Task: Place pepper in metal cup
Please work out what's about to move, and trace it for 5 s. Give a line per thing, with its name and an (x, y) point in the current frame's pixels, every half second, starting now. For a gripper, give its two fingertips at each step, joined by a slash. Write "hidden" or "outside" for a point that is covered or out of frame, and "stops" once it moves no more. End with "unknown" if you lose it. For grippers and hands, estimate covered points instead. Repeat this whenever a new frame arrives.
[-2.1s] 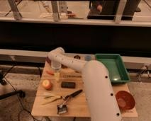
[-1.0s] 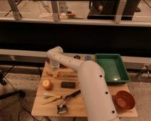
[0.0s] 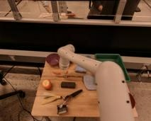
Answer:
red chili pepper: (58, 73) (67, 70) (71, 67) (70, 64) (69, 61) (67, 59) (67, 58) (68, 58) (69, 59) (69, 59) (70, 59)
robot's right gripper: (61, 73)/(61, 72) (74, 70)/(73, 69) (74, 68)/(74, 67) (70, 65)/(70, 65) (71, 63)/(71, 62) (70, 61)/(70, 60) (71, 60)/(71, 59) (71, 61)/(71, 60) stops

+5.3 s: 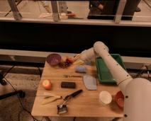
red chili pepper: (71, 59) (74, 59) (76, 59) (74, 57) (71, 53) (71, 52) (72, 52) (71, 51) (71, 52) (71, 53) (72, 55)
robot's right gripper: (74, 61)/(74, 60) (76, 61)/(76, 60) (79, 61)/(79, 59) (78, 59)/(78, 59) (73, 55)/(73, 54) (74, 54)/(74, 53) (74, 54)/(74, 54) (74, 54)/(74, 53) (74, 55)/(74, 54) (73, 57)/(73, 52) (73, 60)/(74, 49)

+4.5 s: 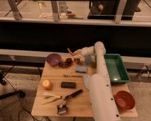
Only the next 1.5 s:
red chili pepper: (71, 53) (72, 55) stops
robot's right gripper: (73, 57)/(73, 52) (73, 60)/(74, 49) stops

